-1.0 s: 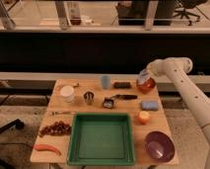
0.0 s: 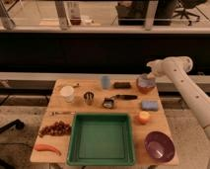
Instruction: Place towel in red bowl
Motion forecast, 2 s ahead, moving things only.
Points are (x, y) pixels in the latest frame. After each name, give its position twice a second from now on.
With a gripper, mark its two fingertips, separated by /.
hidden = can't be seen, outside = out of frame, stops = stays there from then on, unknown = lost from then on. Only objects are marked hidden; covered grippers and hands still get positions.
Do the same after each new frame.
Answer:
light blue towel: (146, 82) (147, 85) (145, 85) (142, 86) (139, 87)
robot's right gripper: (150, 78)/(148, 58) (148, 78)/(146, 58) (144, 77)/(141, 57) (135, 75)/(128, 57) (137, 78)/(130, 61)

